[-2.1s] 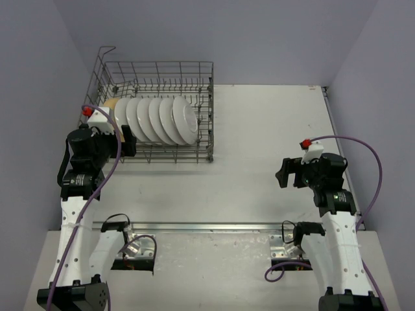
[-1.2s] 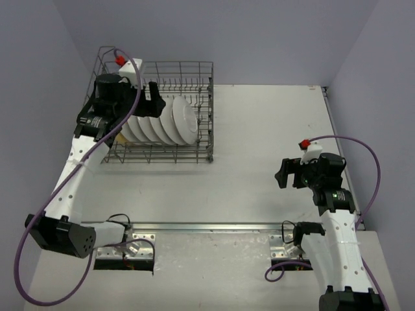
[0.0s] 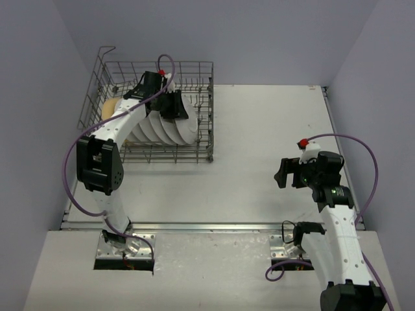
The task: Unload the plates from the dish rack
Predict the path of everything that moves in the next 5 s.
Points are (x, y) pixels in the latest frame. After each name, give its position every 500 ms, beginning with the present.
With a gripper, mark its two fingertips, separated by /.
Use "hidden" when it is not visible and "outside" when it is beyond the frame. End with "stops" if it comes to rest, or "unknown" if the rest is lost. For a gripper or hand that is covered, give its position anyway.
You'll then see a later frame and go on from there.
white plate with green and red rim: (185, 121) (187, 119) (179, 89) (190, 105) (207, 139) (227, 163) (233, 160) (245, 148) (273, 125) (273, 113) (274, 107)
robot's left gripper: (184, 117)/(188, 117) (190, 118)/(190, 118) (181, 94)/(182, 94) (173, 96)/(174, 96) (196, 149)/(196, 150) (216, 170)/(215, 170) (220, 170)/(218, 173) (209, 125)/(213, 151) (168, 87)/(195, 106) (164, 88)/(191, 99) (161, 91)/(186, 99)
robot's right gripper: (275, 175)/(296, 172) (274, 175)/(295, 172) (274, 175)/(295, 172) (270, 163)/(286, 160) (260, 158)/(269, 161) (255, 153)/(261, 159) (247, 161)/(248, 161) (262, 144)/(262, 144) (289, 123)/(289, 123) (285, 118)/(285, 118) (283, 103)/(288, 118)

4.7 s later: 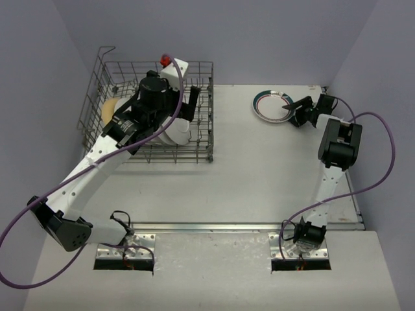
white plate with green and red rim: (174, 121) (174, 121) (174, 121) (174, 121) (174, 121) (175, 119) (179, 89) (203, 128) (219, 163) (222, 175) (248, 142)
robot's left gripper: (166, 90)/(192, 101) (160, 90)/(182, 96) (159, 102)/(174, 102) (161, 107)/(174, 105) (164, 112)/(175, 110) (175, 116)/(177, 115) (175, 88)/(175, 88) (206, 153)/(206, 153) (209, 178)/(208, 178) (210, 184)/(210, 184) (212, 148)/(209, 170)
robot's right gripper: (284, 107)/(287, 117) (284, 108)/(293, 123) (286, 127)/(303, 132) (282, 139)/(300, 141) (281, 140)/(299, 142) (280, 140)/(296, 143) (280, 136)/(295, 141) (274, 129)/(282, 138) (253, 151)/(259, 156) (244, 171)/(244, 171) (264, 147)/(264, 147)

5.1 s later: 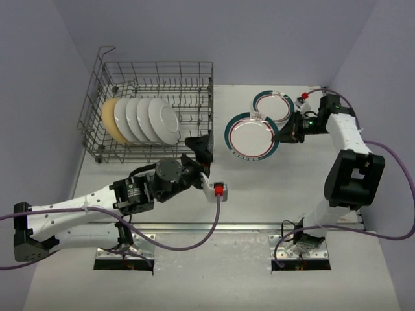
white plate with green and red rim: (252, 137) (271, 116) (277, 107) (277, 109) stops
white plate with red characters: (164, 121) (164, 121) (164, 121) (164, 121) (164, 121) (164, 121) (164, 121) (169, 119) (171, 107) (195, 130) (213, 142)
robot's left gripper: (209, 136)/(210, 159) (170, 63)/(197, 81) (164, 86)/(190, 100) (152, 88)/(179, 98) (139, 95)/(163, 99) (145, 107)/(161, 106) (152, 112)/(164, 110) (167, 115)/(168, 115) (164, 81)/(164, 81) (208, 152)/(208, 152) (207, 153)/(207, 154)
robot's right gripper: (273, 140)/(273, 140) (290, 122)/(290, 122) (291, 112)/(291, 112) (285, 103)/(295, 117) (298, 91)/(317, 99) (288, 135)/(307, 140) (284, 141)/(303, 144) (282, 141)/(300, 144) (282, 134)/(300, 138) (282, 124)/(298, 127) (256, 145)/(265, 148)

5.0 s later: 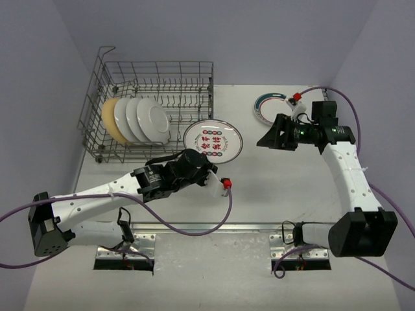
white plate with red characters: (213, 142) (214, 138) (216, 137) (217, 140) (222, 138) (239, 128) (274, 102) (277, 105) (279, 109) stops
robot's left gripper: (205, 154)/(205, 155) (209, 152)/(209, 153) (208, 151)/(208, 151) (209, 154)/(209, 154) (212, 153)/(210, 158) (211, 140)/(207, 161) (190, 103)/(204, 128) (175, 106)/(194, 127) (171, 109)/(191, 130) (164, 107)/(186, 126) (134, 103)/(155, 103)
robot's right gripper: (258, 143)/(268, 146) (245, 149)/(253, 151) (242, 149)/(247, 152) (239, 145)/(244, 149) (242, 138)/(242, 138) (261, 128)/(261, 128) (292, 109)/(292, 109) (297, 108)/(297, 108) (295, 107)/(299, 112) (284, 103)/(300, 109) (287, 99)/(307, 105)

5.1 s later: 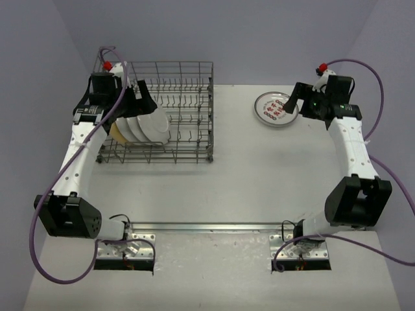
white plate with lettered green rim: (153, 121) (153, 121) (154, 121) (156, 119) (154, 87) (197, 98) (201, 147) (215, 146) (218, 148) (221, 150) (268, 110)
robot's left gripper: (136, 108)/(156, 106) (133, 117)/(149, 113) (144, 116)/(154, 114) (156, 116)/(157, 115) (152, 91)/(152, 91) (182, 92)/(182, 93) (192, 157)/(192, 158) (204, 156)/(204, 157) (207, 159)/(207, 160) (212, 152)/(203, 167) (192, 130)/(196, 154)
robot's right gripper: (285, 106)/(305, 111) (279, 122)/(298, 125) (276, 123)/(295, 127) (276, 123)/(294, 128) (275, 122)/(293, 127) (276, 117)/(292, 123) (271, 120)/(279, 129) (243, 138)/(254, 142) (239, 145)/(243, 145) (240, 146)/(240, 146) (288, 114)/(288, 114)

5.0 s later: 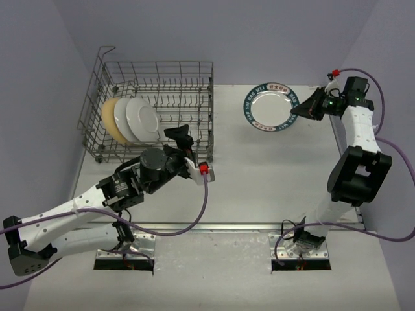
white plate with lettered green rim: (272, 107) (280, 102) (280, 107) (277, 108) stops
white plate with lettered green rim: (143, 121) (143, 121) (143, 121) (143, 121) (143, 121) (143, 121) (143, 121) (147, 119) (145, 113) (151, 104) (173, 128)
robot's left gripper: (189, 126)/(194, 151) (157, 97)/(182, 111) (160, 104)/(184, 115) (153, 103)/(179, 112) (126, 103)/(152, 104) (122, 113)/(141, 109) (130, 115)/(145, 111) (144, 112)/(150, 111) (149, 116)/(149, 116) (143, 82)/(144, 82) (189, 131)/(190, 132)
robot's right gripper: (291, 111)/(291, 111) (299, 107)/(299, 107) (296, 111)/(297, 111) (286, 100)/(302, 109) (283, 102)/(302, 107) (272, 123)/(290, 126) (269, 124)/(285, 127) (268, 124)/(283, 128) (267, 124)/(283, 129) (268, 123)/(283, 127) (271, 110)/(285, 114)

